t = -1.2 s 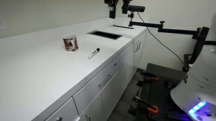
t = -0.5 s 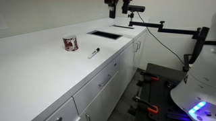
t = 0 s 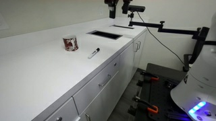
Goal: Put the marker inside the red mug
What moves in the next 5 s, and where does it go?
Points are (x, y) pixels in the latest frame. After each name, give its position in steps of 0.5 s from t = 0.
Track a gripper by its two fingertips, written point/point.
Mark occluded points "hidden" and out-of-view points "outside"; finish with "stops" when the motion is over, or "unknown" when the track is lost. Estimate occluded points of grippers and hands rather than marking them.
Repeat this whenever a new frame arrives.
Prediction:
white marker with black cap: (94, 53) (94, 53) (94, 53) (94, 53) (94, 53) (94, 53) (94, 53) (93, 53) (90, 47) (87, 33) (84, 24)
gripper: (123, 14)/(112, 18) (123, 20)/(108, 22) (118, 29)/(101, 29) (113, 38)/(97, 37) (106, 47)/(91, 47) (100, 48)/(87, 48) (98, 53)/(90, 52) (96, 53)/(94, 52) (93, 45)/(91, 45) (90, 30)/(87, 29) (85, 14)/(82, 14)

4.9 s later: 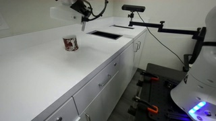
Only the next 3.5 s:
white marker with black cap: (84, 24) hidden hidden hidden hidden hidden (68, 40) (68, 40)
gripper: (87, 18)/(84, 18) (79, 10)/(76, 9) (70, 15)/(68, 15) (66, 16)/(64, 17) (66, 23)/(64, 23) (66, 30)/(60, 31) (72, 27)/(60, 30) (76, 28)/(62, 31)

